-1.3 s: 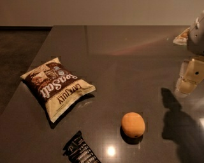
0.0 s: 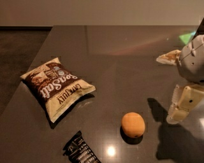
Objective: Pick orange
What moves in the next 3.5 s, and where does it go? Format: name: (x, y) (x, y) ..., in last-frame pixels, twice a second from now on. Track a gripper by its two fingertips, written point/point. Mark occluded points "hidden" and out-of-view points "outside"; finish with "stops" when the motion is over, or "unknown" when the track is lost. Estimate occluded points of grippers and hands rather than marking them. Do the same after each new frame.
orange: (133, 125) (133, 125) (133, 125) (133, 125) (133, 125) (132, 122) (133, 119) (133, 112)
robot gripper: (156, 60)/(169, 122) (144, 70)/(160, 134) (134, 79)/(152, 142) (128, 86)/(146, 149) (124, 95)/(138, 149) (123, 105)/(131, 138) (123, 106)/(130, 133) (123, 99)/(131, 126)

